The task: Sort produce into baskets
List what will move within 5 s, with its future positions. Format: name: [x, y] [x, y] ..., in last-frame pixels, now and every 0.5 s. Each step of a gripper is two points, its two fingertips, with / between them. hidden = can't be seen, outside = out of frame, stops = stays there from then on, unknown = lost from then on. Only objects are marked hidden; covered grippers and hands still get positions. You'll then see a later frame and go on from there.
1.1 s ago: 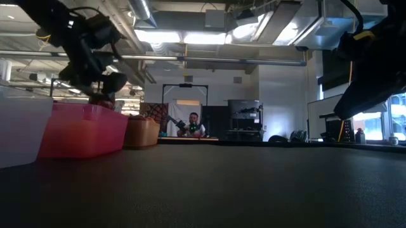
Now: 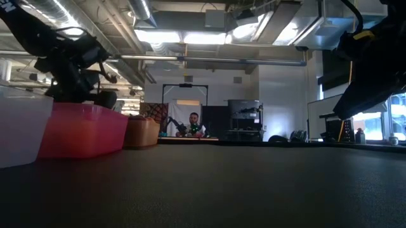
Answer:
left gripper: [81, 114]/[101, 114] [78, 106]/[101, 108] [103, 80]/[130, 75] [137, 42]/[147, 40] [141, 28]/[143, 29] [133, 28]/[135, 30] [134, 30]/[135, 32] [135, 32]/[137, 34] [133, 30]/[134, 32] [126, 39]/[127, 41] [109, 53]/[110, 54]
right gripper: [335, 113]/[342, 119] [336, 113]/[343, 120] [332, 104]/[338, 115] [317, 73]/[316, 88] [317, 45]/[314, 57] [332, 16]/[328, 25] [337, 17]/[334, 26] [336, 37]/[333, 46] [339, 44]/[332, 54] [329, 47]/[326, 54] [329, 47]/[326, 54]

